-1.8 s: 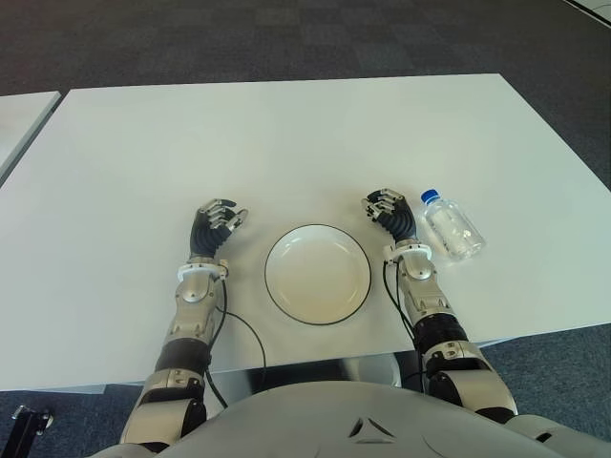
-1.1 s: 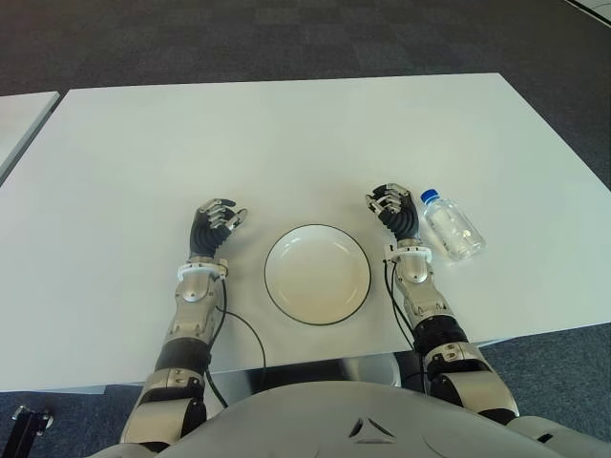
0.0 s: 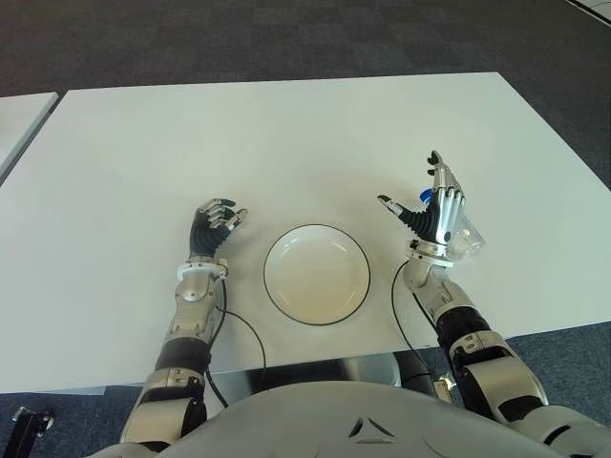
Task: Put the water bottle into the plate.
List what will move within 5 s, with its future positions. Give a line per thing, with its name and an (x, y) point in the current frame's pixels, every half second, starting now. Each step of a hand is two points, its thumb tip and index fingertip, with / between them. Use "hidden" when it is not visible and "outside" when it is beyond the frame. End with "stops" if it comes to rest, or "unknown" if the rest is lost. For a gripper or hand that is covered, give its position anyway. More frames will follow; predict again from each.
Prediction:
clear water bottle with blue cap: (453, 226) (453, 226) (453, 226) (453, 224) (457, 222) (462, 222) (465, 217) stops
right robot hand: (378, 198)/(432, 153) (383, 188)/(436, 153) (388, 181)/(440, 158) (394, 175)/(444, 162) (403, 177)/(455, 165) (411, 188)/(463, 168) (408, 191)/(454, 169) (408, 184)/(454, 170) (410, 182)/(455, 171) (412, 185)/(453, 172) (414, 188)/(446, 175)

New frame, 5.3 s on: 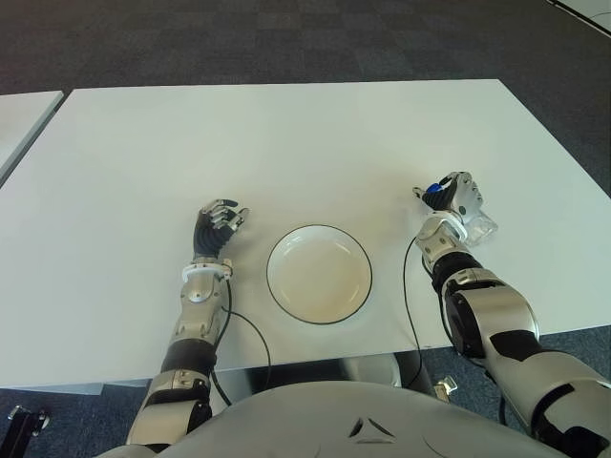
clear water bottle with blue cap: (464, 214) (464, 214) (460, 212) (450, 210) (442, 207) (438, 208) stops
right robot hand: (414, 190)/(442, 179) (415, 186)/(442, 179) (413, 179)/(441, 175) (404, 175)/(430, 171) (396, 174)/(422, 168) (381, 184)/(412, 168) (381, 182)/(420, 155) (399, 177)/(448, 134) (413, 175)/(462, 135) (411, 198)/(452, 165) (407, 210)/(443, 178)

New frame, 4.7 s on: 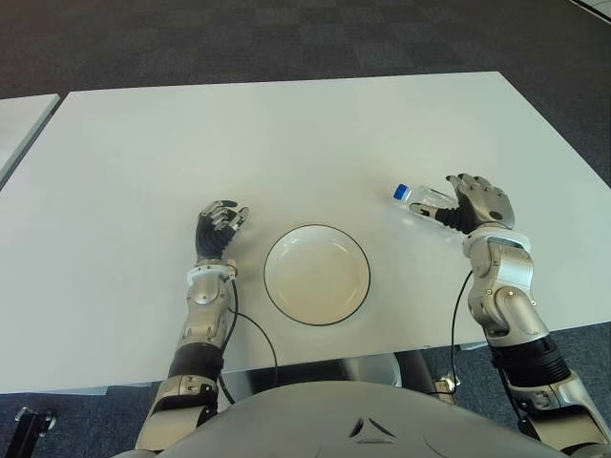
clear water bottle with blue cap: (433, 208) (433, 208) (434, 207) (436, 205) (440, 202) (442, 198) (443, 198) (447, 198) (453, 201) (454, 204) (457, 206)
left robot hand: (247, 209)/(237, 204) (247, 209)/(236, 204) (245, 209)/(235, 204) (244, 209)/(234, 204) (243, 209)/(233, 205) (239, 212)/(229, 208) (235, 213)/(224, 209) stops
right robot hand: (411, 207)/(448, 177) (405, 211)/(440, 179) (394, 215)/(426, 182) (385, 215)/(415, 182) (393, 203)/(424, 173) (395, 195)/(430, 170) (397, 195)/(432, 171) (402, 196)/(437, 171) (410, 200)/(443, 176) (412, 202)/(446, 182) (412, 204)/(449, 183)

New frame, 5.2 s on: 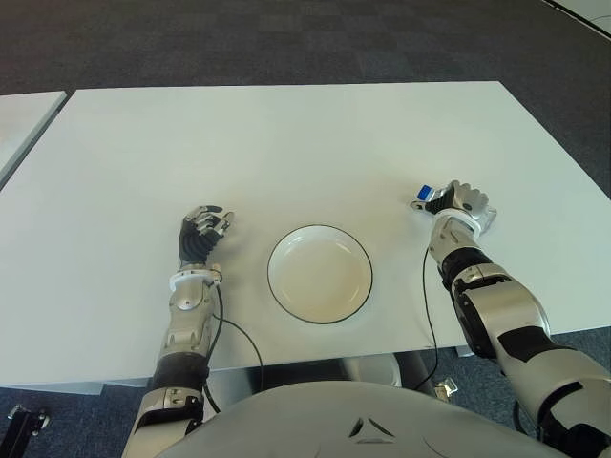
clear water bottle with blue cap: (458, 207) (458, 207) (457, 205) (445, 202) (436, 200) (421, 196) (378, 195) (358, 198) (349, 198) stops
right robot hand: (411, 204)/(451, 183) (412, 204)/(452, 182) (412, 199)/(453, 179) (399, 195)/(438, 175) (391, 196)/(428, 173) (376, 193)/(409, 169) (352, 180)/(382, 157) (328, 193)/(350, 157) (308, 217)/(319, 172) (296, 241)/(299, 192) (304, 233)/(307, 184)

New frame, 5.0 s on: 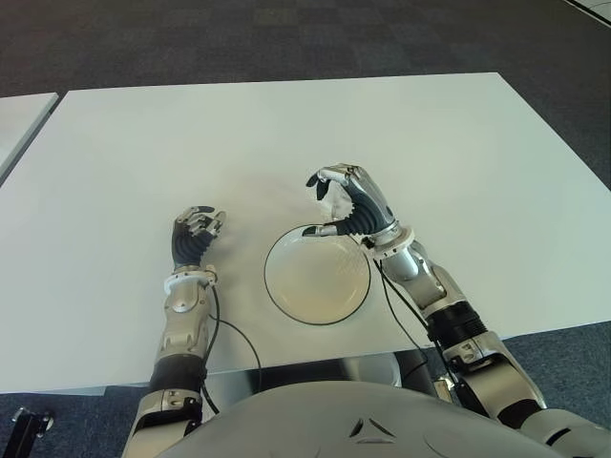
clear water bottle with blue cap: (350, 198) (352, 198) (343, 197) (343, 197) (343, 197) (336, 195) (329, 193) (321, 191) (324, 181) (328, 173) (328, 168)
right robot hand: (304, 233)/(307, 184) (338, 198)/(339, 135) (352, 185)/(353, 143) (354, 181)/(359, 145) (350, 181)/(361, 150) (336, 187)/(354, 155) (320, 194)/(345, 160) (305, 201)/(336, 165) (312, 196)/(339, 157) (320, 190)/(349, 147) (332, 182)/(359, 138)

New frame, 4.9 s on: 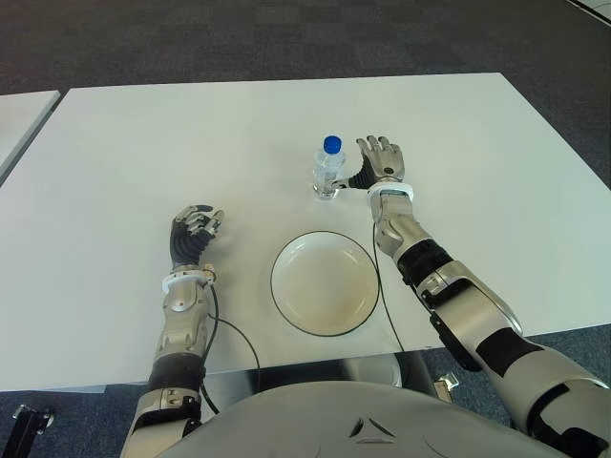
clear water bottle with blue cap: (328, 169) (324, 166) (322, 164) (321, 164) (321, 164) (320, 164) (311, 165) (297, 167) stops
right robot hand: (331, 185)/(358, 140) (335, 171)/(364, 129) (332, 159)/(359, 123) (327, 144)/(345, 121) (320, 133)/(330, 119) (303, 136)/(313, 123) (287, 143)/(298, 126) (271, 152)/(284, 128) (271, 155)/(284, 126) (286, 159)/(304, 122) (297, 156)/(319, 113)

